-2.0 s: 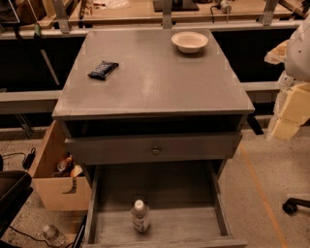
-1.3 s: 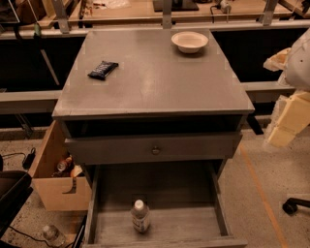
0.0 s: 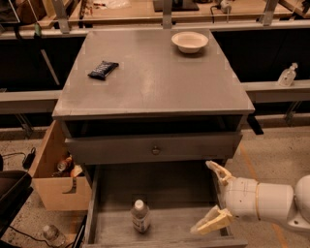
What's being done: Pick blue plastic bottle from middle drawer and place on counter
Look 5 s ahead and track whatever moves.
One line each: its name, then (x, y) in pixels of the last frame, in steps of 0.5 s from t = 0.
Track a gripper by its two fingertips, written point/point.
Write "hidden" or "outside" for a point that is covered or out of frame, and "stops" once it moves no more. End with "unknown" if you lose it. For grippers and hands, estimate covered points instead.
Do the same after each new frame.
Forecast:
white gripper with yellow fingers: (207, 163)/(192, 231) (200, 164)/(187, 233) (195, 167)/(183, 232) (188, 174)/(174, 231) (181, 179)/(166, 232) (174, 183)/(158, 235) (168, 187)/(151, 237) (158, 186)/(141, 238) (151, 185)/(134, 237) (145, 187)/(131, 234) (138, 197)/(129, 225)

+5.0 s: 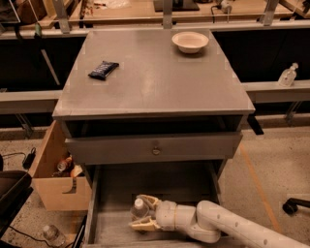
clear plastic bottle with white cap: (140, 216) (140, 215) (139, 216) (140, 215) (141, 212) (152, 201) (164, 183) (170, 161) (176, 140) (183, 116) (189, 87)
white gripper with yellow fingers: (138, 197)/(129, 225) (136, 199)/(129, 221) (135, 200)/(129, 219) (136, 199)/(129, 219) (138, 196)/(131, 216) (148, 185)/(141, 205) (161, 165)/(152, 185) (167, 144)/(157, 162) (173, 122)/(163, 140) (179, 98)/(169, 115) (185, 70)/(173, 86)

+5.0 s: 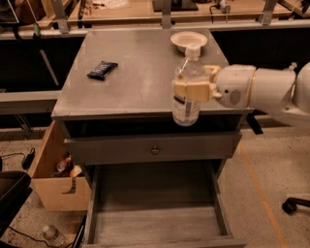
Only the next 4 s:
clear plastic bottle with white cap: (189, 87) (203, 48) (210, 30) (211, 26) (207, 39) (204, 50) (203, 54) stops
white gripper with yellow fingers: (185, 70)/(173, 86) (198, 32)/(186, 47) (206, 14)/(194, 29) (208, 10)/(198, 25) (203, 23)/(194, 37) (201, 35)/(192, 49) (201, 41)/(192, 53) (200, 41)/(191, 54) (200, 41)/(188, 57)

